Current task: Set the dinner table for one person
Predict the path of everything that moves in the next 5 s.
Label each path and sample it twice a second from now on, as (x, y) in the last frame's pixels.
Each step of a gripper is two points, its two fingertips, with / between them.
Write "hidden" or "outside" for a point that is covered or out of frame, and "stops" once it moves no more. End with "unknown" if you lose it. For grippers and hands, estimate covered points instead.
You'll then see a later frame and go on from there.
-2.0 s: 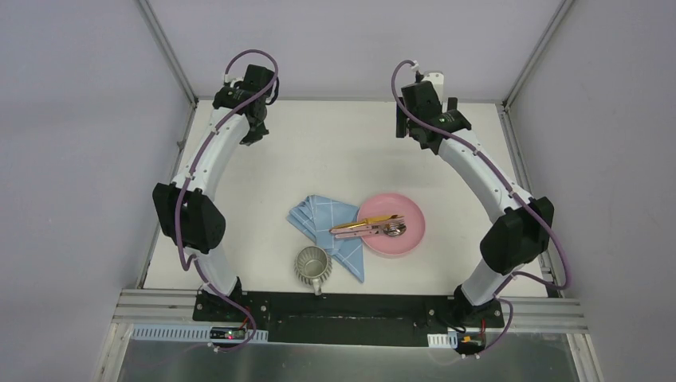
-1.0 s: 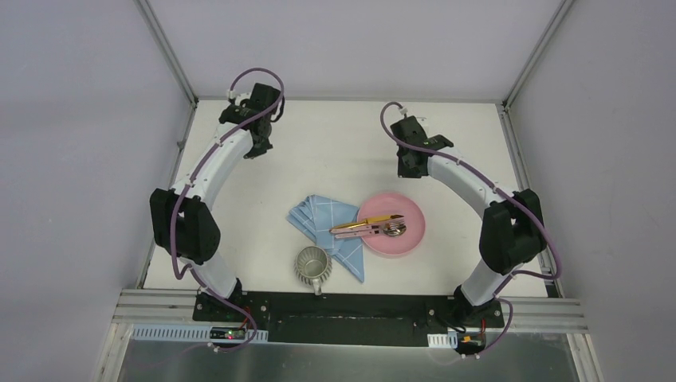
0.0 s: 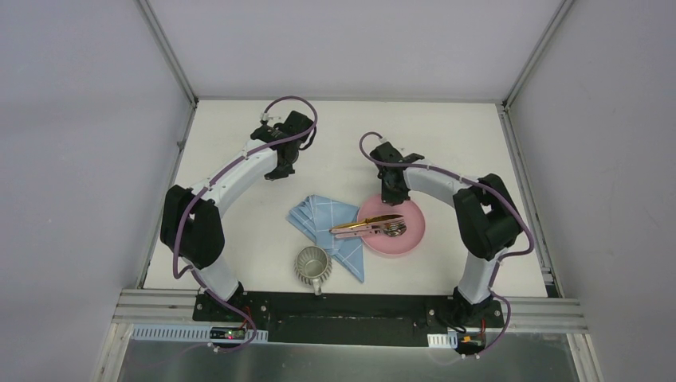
pink plate: (391, 224) (399, 212) (412, 199) (420, 186) stops
gold knife: (364, 223) (363, 221) (359, 215) (358, 214) (358, 214) (358, 214) (358, 214) (356, 218) (350, 214) (340, 205) (347, 194)
pink-handled fork: (369, 229) (378, 221) (394, 203) (417, 177) (424, 171) (417, 174) stops
pink-handled spoon: (372, 232) (383, 223) (396, 204) (419, 178) (429, 170) stops
robot's left gripper: (277, 176)/(279, 176) (276, 176)/(278, 176) (278, 178)/(279, 178) (277, 177)/(279, 176) (276, 176)/(278, 176) (273, 169)/(279, 168) (267, 165)/(279, 164) stops
robot's right gripper: (393, 203)/(393, 203) (407, 191)/(407, 191) (428, 184)/(428, 184) (443, 183)/(443, 183) (440, 183)/(440, 183) (415, 161)/(436, 164) (356, 198)/(380, 195) (356, 213)/(380, 211) (346, 211)/(370, 209) (339, 201)/(350, 200) (347, 190)/(348, 190)

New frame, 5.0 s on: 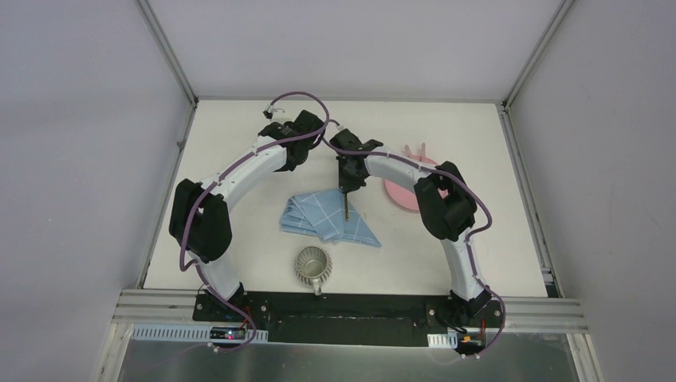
pink plate: (416, 185) (416, 185) (416, 185) (416, 185) (416, 185) (416, 185) (419, 185) (434, 182) (447, 180) stops
gold knife: (345, 194) (371, 187) (402, 172) (411, 174) (410, 174) (410, 173) (411, 173) (425, 170) (437, 169) stops
pink-handled fork: (417, 174) (417, 174) (417, 174) (417, 174) (417, 174) (417, 174) (421, 174) (437, 173) (450, 172) stops
pink-handled spoon: (426, 173) (426, 173) (426, 173) (426, 173) (426, 173) (426, 173) (427, 173) (442, 172) (456, 171) stops
robot's left gripper: (263, 166)/(272, 166) (263, 165)/(271, 164) (263, 164)/(271, 163) (266, 163)/(274, 162) (265, 163)/(276, 163) (270, 163)/(272, 163) (270, 163)/(272, 163) (270, 164)/(272, 164) (272, 165)/(274, 165) (259, 141)/(278, 139) (232, 133)/(257, 125)
robot's right gripper: (347, 190)/(347, 190) (374, 180)/(374, 180) (405, 164)/(405, 164) (415, 175)/(416, 175) (406, 173)/(425, 174) (387, 172)/(387, 172) (384, 182)/(384, 182) (401, 177)/(401, 177) (418, 175)/(418, 175) (400, 170)/(410, 171) (356, 192)/(375, 189)

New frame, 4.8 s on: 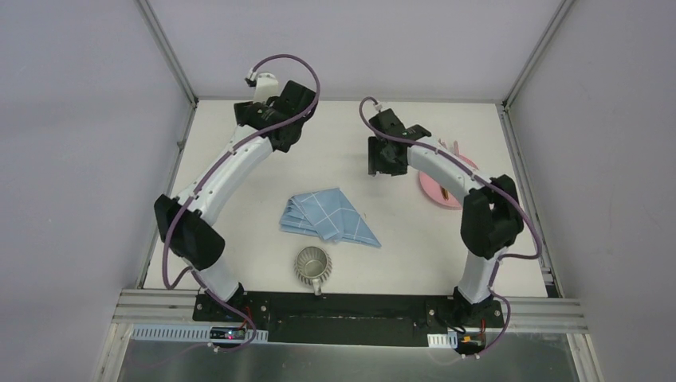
grey ribbed mug: (313, 266) (313, 266) (313, 266) (313, 266) (314, 265) (331, 251) (358, 226) (377, 196) (393, 167) (406, 147) (409, 146)
robot's left gripper: (244, 134)/(267, 129) (227, 137)/(253, 128) (211, 137)/(238, 125) (207, 151)/(233, 139) (212, 152)/(238, 140) (218, 150)/(237, 141) (225, 149)/(240, 142) (241, 141)/(251, 138) (245, 133)/(256, 130) (253, 132)/(263, 129) (253, 132)/(272, 128)
robot's right gripper: (374, 174)/(392, 173) (347, 225)/(365, 221) (319, 265)/(336, 255) (322, 268)/(339, 258) (330, 262)/(333, 261) (351, 254)/(354, 252) (376, 223)/(379, 222) (392, 177)/(395, 176) (415, 157)/(418, 157) (420, 151)/(423, 151) (423, 150)/(428, 150)

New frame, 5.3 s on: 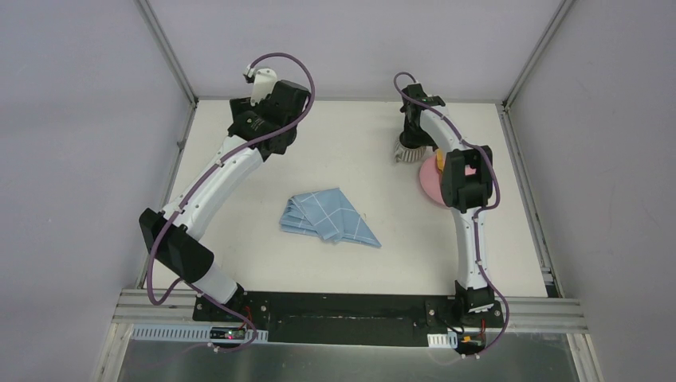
blue checked napkin: (327, 218) (327, 218) (327, 218) (327, 218) (327, 218) (327, 218) (327, 201) (332, 180) (336, 172) stops
robot's left gripper: (244, 126)/(273, 120) (241, 119)/(270, 113) (256, 136)/(283, 134) (245, 135)/(273, 132) (202, 126)/(235, 114) (204, 131)/(237, 121) (202, 131)/(234, 120) (205, 129)/(236, 120) (206, 129)/(237, 120) (211, 128)/(241, 120) (227, 126)/(248, 122)
robot's right gripper: (415, 148)/(434, 149) (416, 126)/(438, 129) (363, 171)/(386, 169) (346, 219)/(368, 214) (332, 225)/(353, 220) (334, 227)/(334, 227) (324, 200)/(324, 200) (327, 186)/(327, 186) (326, 163)/(327, 163) (326, 145)/(339, 145) (347, 148)/(348, 148)

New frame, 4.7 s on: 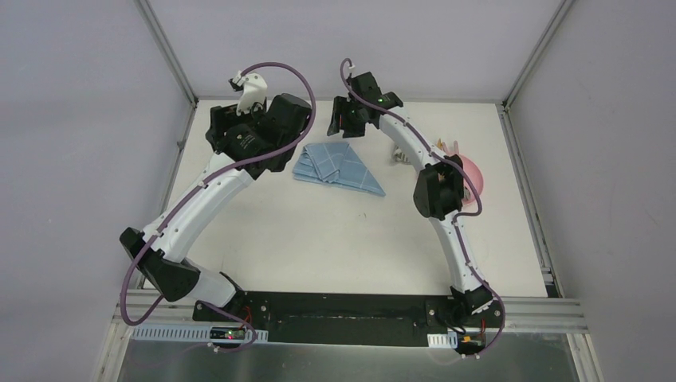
robot's left gripper: (214, 127)/(244, 119) (253, 126)/(255, 126) (283, 146)/(284, 146) (333, 178)/(335, 178) (349, 186)/(351, 187) (337, 164)/(339, 165) (293, 118)/(295, 118) (311, 118)/(313, 119) (258, 109)/(263, 108) (196, 105)/(204, 101) (206, 115)/(214, 113)
robot's right gripper: (330, 134)/(344, 136) (356, 165)/(356, 165) (395, 137)/(395, 137) (417, 112)/(417, 112) (411, 117)/(411, 117) (406, 119)/(406, 119) (403, 120)/(403, 120) (394, 125)/(396, 125) (352, 169)/(361, 167) (307, 168)/(325, 163) (300, 184)/(321, 177)

